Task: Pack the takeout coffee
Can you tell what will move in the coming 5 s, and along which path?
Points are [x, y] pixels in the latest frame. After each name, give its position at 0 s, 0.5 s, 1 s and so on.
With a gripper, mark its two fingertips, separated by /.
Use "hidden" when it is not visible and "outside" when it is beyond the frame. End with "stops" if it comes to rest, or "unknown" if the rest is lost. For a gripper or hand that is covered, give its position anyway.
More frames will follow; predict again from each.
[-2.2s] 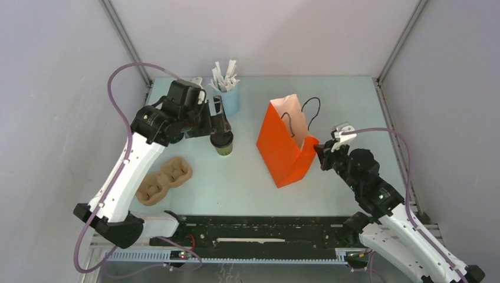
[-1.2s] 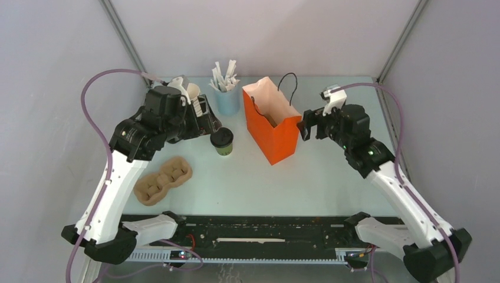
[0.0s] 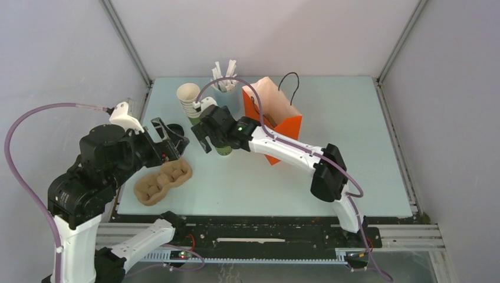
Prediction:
green coffee cup with black lid: [223, 141] [223, 141] [223, 141] [223, 141] [223, 143] [223, 143] [223, 143] [223, 142] [223, 141] [221, 141] [247, 136]
robot's left gripper: [165, 144]/[188, 138] [164, 148]/[187, 142] [164, 147]/[189, 142] [165, 146]/[190, 141] [166, 145]/[191, 141] [166, 145]/[191, 141] [166, 144]/[191, 141] [166, 144]/[191, 141] [166, 144]/[191, 141] [163, 141]/[189, 136] [156, 126]/[182, 117]
robot's right gripper: [207, 142]/[226, 129] [212, 136]/[230, 125] [213, 139]/[230, 127] [214, 138]/[230, 127] [213, 136]/[231, 125] [213, 136]/[231, 124] [213, 137]/[231, 126] [213, 139]/[230, 128] [214, 139]/[229, 128] [213, 139]/[228, 128] [228, 121]/[245, 108]

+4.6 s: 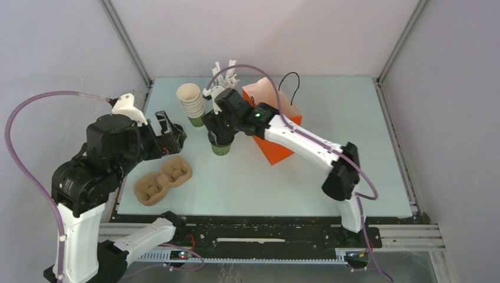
orange paper bag: [271, 121] [271, 121] [271, 121] [271, 121] [272, 122] [277, 126] [275, 133] [268, 143] [261, 153] [260, 154] [261, 148]
green coffee cup with black lid: [221, 141] [257, 134] [293, 127] [330, 119] [328, 120] [320, 122] [312, 121] [305, 118] [298, 115] [304, 115] [308, 119]
robot's left gripper: [159, 138]/[185, 133] [165, 115]/[190, 106] [229, 66]/[251, 63] [246, 77]/[261, 78] [258, 85]/[264, 85] [263, 91]/[263, 91] [244, 121]/[244, 121] [234, 136]/[234, 136] [218, 125]/[240, 125] [258, 102]/[276, 105] [268, 103]/[268, 103]
robot's right gripper: [212, 137]/[228, 126] [249, 110]/[268, 98] [341, 99]/[365, 95] [334, 113]/[357, 108] [332, 115]/[354, 109] [324, 115]/[344, 108] [314, 122]/[331, 110] [304, 117]/[319, 104] [300, 112]/[316, 100] [307, 110]/[324, 99] [313, 115]/[331, 104]

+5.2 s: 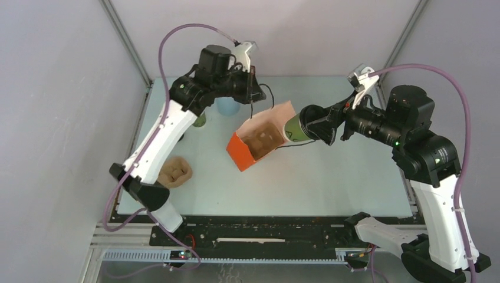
orange paper bag: [262, 136] [250, 166] [250, 168] [249, 169] [246, 171] [240, 173] [235, 175] [236, 179] [240, 186] [244, 190] [245, 191]
green coffee cup with black lid: [305, 125] [304, 144] [298, 163] [286, 168] [273, 172] [259, 175] [251, 175] [249, 178] [252, 181] [254, 188] [254, 187]
robot's left gripper: [266, 97]/[266, 97] [277, 153]/[277, 153] [272, 148]/[272, 148] [267, 155]/[267, 155] [262, 155]/[262, 155] [256, 160]/[256, 160] [258, 162]/[258, 162] [260, 165]/[260, 165] [265, 169]/[265, 169] [265, 168]/[265, 168] [268, 173]/[268, 173]
robot's right gripper: [309, 123]/[325, 110] [307, 145]/[319, 127] [307, 179]/[312, 155] [289, 178]/[288, 153] [278, 189]/[269, 168] [264, 186]/[252, 169] [259, 186]/[247, 170] [257, 187]/[245, 172] [256, 188]/[246, 171] [266, 199]/[253, 183] [262, 195]/[250, 179]

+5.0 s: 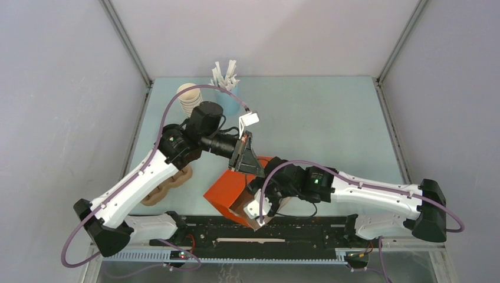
orange paper bag: [245, 191] [246, 185] [253, 185] [259, 184] [259, 184] [259, 183] [259, 185] [258, 183] [257, 181] [254, 178] [251, 176]
green coffee cup with black lid: [254, 187] hidden hidden hidden hidden hidden hidden hidden hidden hidden [250, 163]
robot's left gripper: [266, 175]/[266, 175] [263, 172]/[263, 172] [277, 159]/[277, 159] [266, 160]/[266, 160] [262, 156]/[262, 156] [266, 167]/[266, 167] [269, 168]/[269, 168] [269, 169]/[269, 169] [270, 169]/[270, 169] [268, 167]/[268, 167] [260, 150]/[260, 150]
robot's right gripper: [263, 192]/[251, 176] [262, 188]/[251, 171] [259, 197]/[250, 179] [257, 193]/[250, 174] [258, 189]/[250, 170] [264, 183]/[257, 164] [267, 188]/[261, 169] [265, 183]/[260, 164] [266, 181]/[262, 162] [260, 178]/[256, 159] [258, 176]/[254, 157]

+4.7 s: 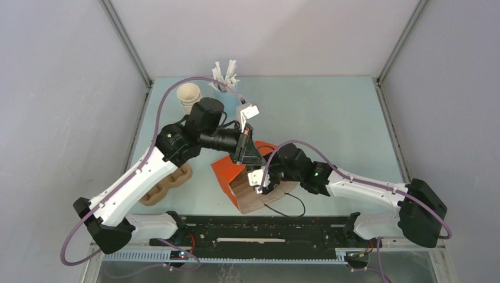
orange paper bag: [253, 177] [249, 175] [245, 166] [240, 158] [236, 153] [234, 149] [237, 145] [239, 143] [240, 141] [242, 140] [244, 138]
green coffee cup with black lid: hidden [250, 163] [249, 158] [249, 155] [246, 153] [245, 149] [247, 147] [249, 144] [250, 143] stops
robot's left gripper: [266, 163]/[266, 163] [259, 148]/[259, 148] [239, 130]/[249, 132] [201, 117]/[219, 114] [187, 122]/[207, 119] [187, 123]/[207, 121] stops
robot's right gripper: [259, 176]/[256, 157] [256, 175]/[252, 156] [252, 170]/[247, 151] [248, 163]/[243, 145] [246, 159]/[242, 142] [244, 157]/[242, 140] [245, 155]/[244, 136] [244, 152]/[245, 136] [246, 152]/[247, 136] [246, 150]/[249, 133] [250, 151]/[254, 133]

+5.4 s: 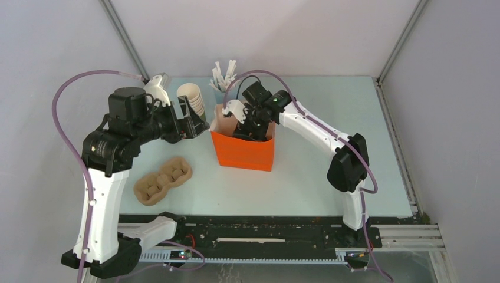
white wrapped straw: [220, 86] [220, 86] [220, 86] [220, 86] [220, 86] [220, 86] [220, 86] [220, 86] [219, 85] [213, 81] [196, 74]
robot's left gripper: [188, 127]/[208, 124] [191, 128]/[210, 124] [198, 123]/[214, 117] [188, 115]/[208, 108] [202, 76]/[215, 72] [205, 80]/[216, 77] [207, 79]/[212, 77] [210, 81]/[214, 80] [212, 76]/[212, 76] [200, 68]/[200, 68] [176, 63]/[176, 63]
robot's right gripper: [249, 148]/[255, 129] [244, 135]/[255, 116] [254, 113]/[276, 99] [277, 104]/[300, 100] [312, 132]/[335, 130] [320, 135]/[344, 133] [317, 135]/[340, 133] [317, 135]/[340, 133] [316, 135]/[339, 133] [312, 133]/[335, 131] [303, 127]/[324, 126]

